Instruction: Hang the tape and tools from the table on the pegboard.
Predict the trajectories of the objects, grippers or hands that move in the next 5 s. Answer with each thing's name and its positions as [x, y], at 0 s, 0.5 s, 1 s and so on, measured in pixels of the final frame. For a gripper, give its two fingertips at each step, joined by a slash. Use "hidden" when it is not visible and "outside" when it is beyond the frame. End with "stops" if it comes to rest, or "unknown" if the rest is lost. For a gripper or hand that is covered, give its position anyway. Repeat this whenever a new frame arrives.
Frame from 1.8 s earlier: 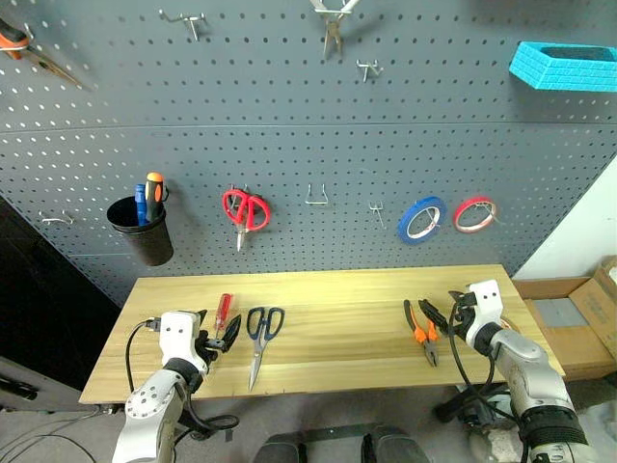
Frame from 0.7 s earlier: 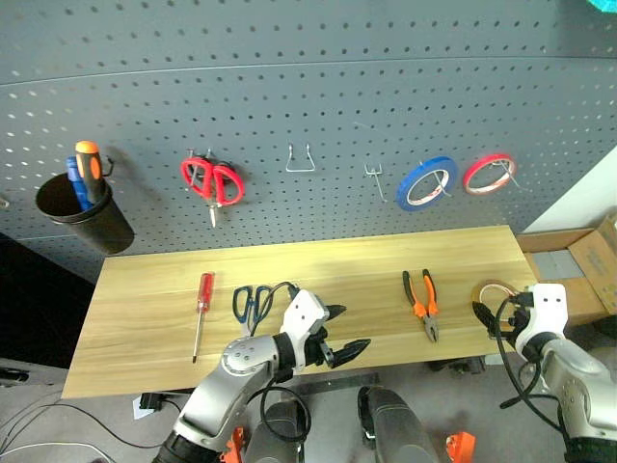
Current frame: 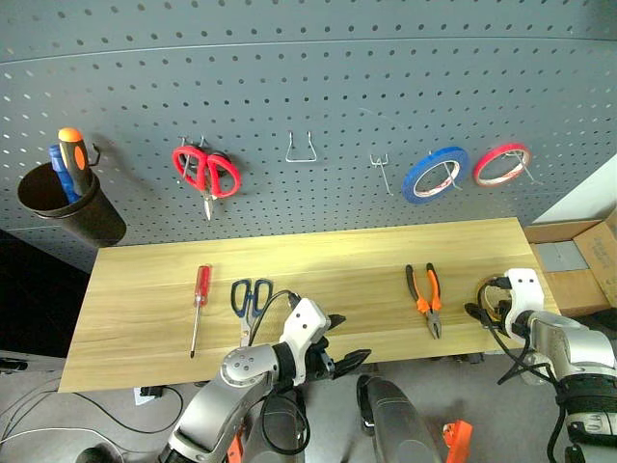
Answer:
yellow tape roll: [500, 299] [499, 252] [498, 206] [453, 176] [406, 185] [377, 184] [370, 182] [366, 182] [368, 182] [370, 182] [375, 184]
orange and black pliers: [424, 299] [421, 297] [419, 296] [416, 294] [417, 295] hidden [419, 296] [416, 295] [418, 296] [419, 297] [374, 220]
red-handled screwdriver: [199, 307] [195, 309] [191, 311] [187, 312] [190, 310] [194, 308] [195, 308] [192, 309] [193, 309] [195, 308] hidden
left gripper: [346, 317]/[371, 350] [342, 290]/[368, 322] [337, 262]/[365, 293] [323, 250]/[352, 279] [304, 249]/[334, 275] [295, 247]/[326, 271] [302, 268]/[331, 294] [318, 296]/[342, 330] [316, 296]/[341, 330] [304, 293]/[331, 323] [285, 258]/[318, 287]
right gripper: [465, 306]/[502, 305] [460, 263]/[489, 261] [455, 220]/[476, 218] [412, 197]/[429, 194] [373, 209]/[387, 203] [350, 215]/[370, 204] [390, 271]/[420, 262] [416, 308]/[449, 300] [409, 302]/[440, 299] [410, 304]/[431, 302] [366, 238]/[389, 228]

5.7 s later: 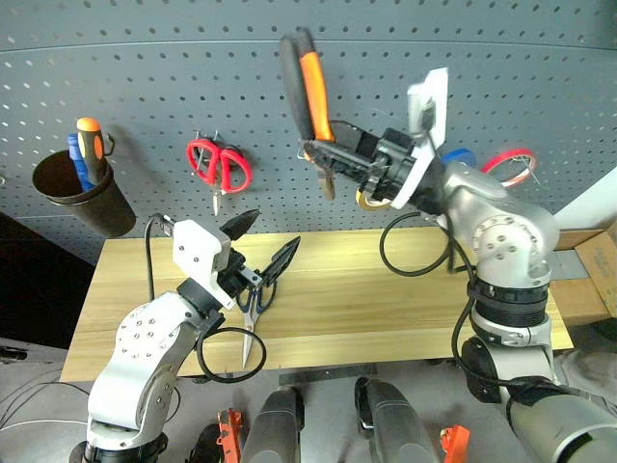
orange and black pliers: [310, 111] [289, 48] [279, 72] [287, 94] [303, 125] [310, 127] [309, 128] [309, 128] [317, 128] stops
left gripper: [259, 209]/[300, 236] [265, 227]/[305, 252] [260, 221]/[301, 243] [258, 223]/[299, 246] [255, 225]/[297, 247] [246, 243]/[286, 261] [233, 282]/[273, 291] [228, 309]/[274, 313] [229, 311]/[271, 314] [237, 314]/[269, 317] [246, 314]/[255, 314]
right gripper: [305, 146]/[330, 123] [266, 69]/[314, 42] [264, 101]/[303, 77] [272, 122]/[310, 101] [284, 146]/[322, 127] [295, 180]/[341, 150] [321, 258]/[354, 222] [323, 350]/[338, 306] [304, 301]/[324, 257] [300, 289]/[322, 246] [305, 313]/[321, 266]

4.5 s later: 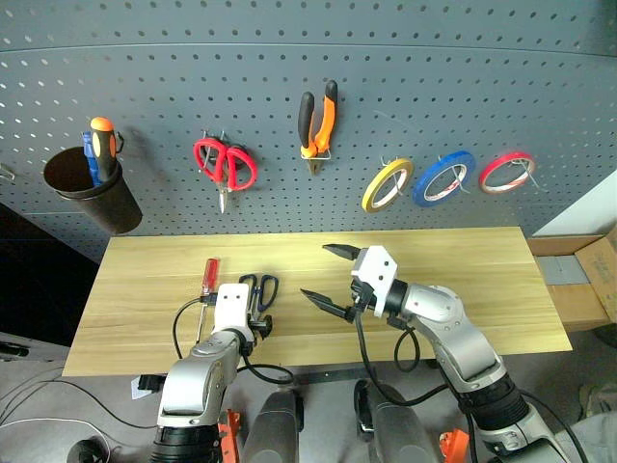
orange and black pliers: [317, 128] [317, 129] [318, 131] [320, 132] [321, 134] [321, 140] [318, 142] [321, 140] [317, 139] [319, 136] [315, 132]
blue-handled scissors: [255, 313] [254, 308] [243, 273] [232, 228] [223, 200] [228, 204] [234, 197] [234, 195] [228, 193] [228, 190] [226, 188]
left gripper: [237, 314]/[269, 317] [246, 314]/[255, 314] [236, 284]/[247, 285] [225, 245]/[238, 246] [218, 220]/[232, 222] [223, 223]/[236, 225] [227, 213]/[243, 215] [188, 264]/[228, 267] [183, 285]/[225, 287] [188, 282]/[222, 284] [193, 283]/[227, 284]
right gripper: [300, 289]/[322, 246] [305, 313]/[321, 266] [303, 293]/[322, 247] [302, 268]/[324, 223] [299, 252]/[323, 207] [297, 250]/[321, 203] [295, 243]/[321, 196] [296, 269]/[319, 224] [290, 282]/[312, 240] [302, 306]/[319, 264] [301, 310]/[317, 266]

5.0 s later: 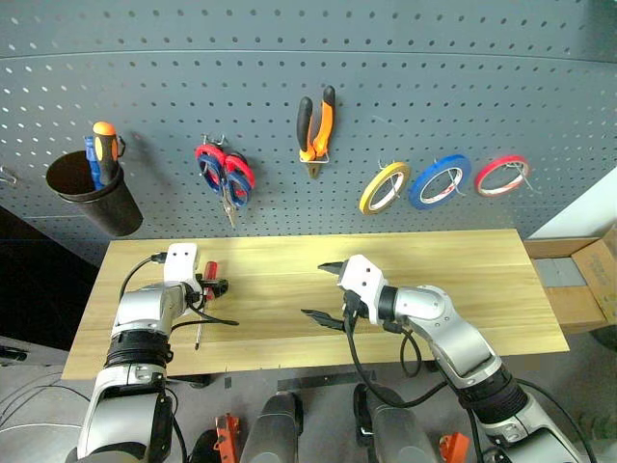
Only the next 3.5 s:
yellow tape roll: [385, 188] [384, 188] [388, 188] [399, 190] stops
orange and black pliers: [315, 132] [315, 132] [320, 131] [335, 131] [329, 131] [334, 130] stops
blue-handled scissors: [226, 188] [221, 188] [226, 186] [239, 183] [235, 183] [239, 182] [238, 182] [243, 181]
red-handled screwdriver: [205, 302] [200, 298] [191, 289] [136, 207] [19, 24] [67, 103] [109, 162] [125, 166]
left gripper: [193, 283]/[227, 284] [198, 282]/[212, 282] [188, 277]/[203, 276] [120, 193]/[145, 183] [2, 5]/[23, 0] [35, 85]/[78, 85] [65, 122]/[141, 126] [214, 172]/[271, 189]
right gripper: [301, 310]/[317, 266] [294, 304]/[312, 259] [283, 294]/[300, 246] [274, 285]/[289, 232] [262, 264]/[281, 207] [254, 236]/[277, 184] [265, 246]/[286, 194] [294, 279]/[309, 230]

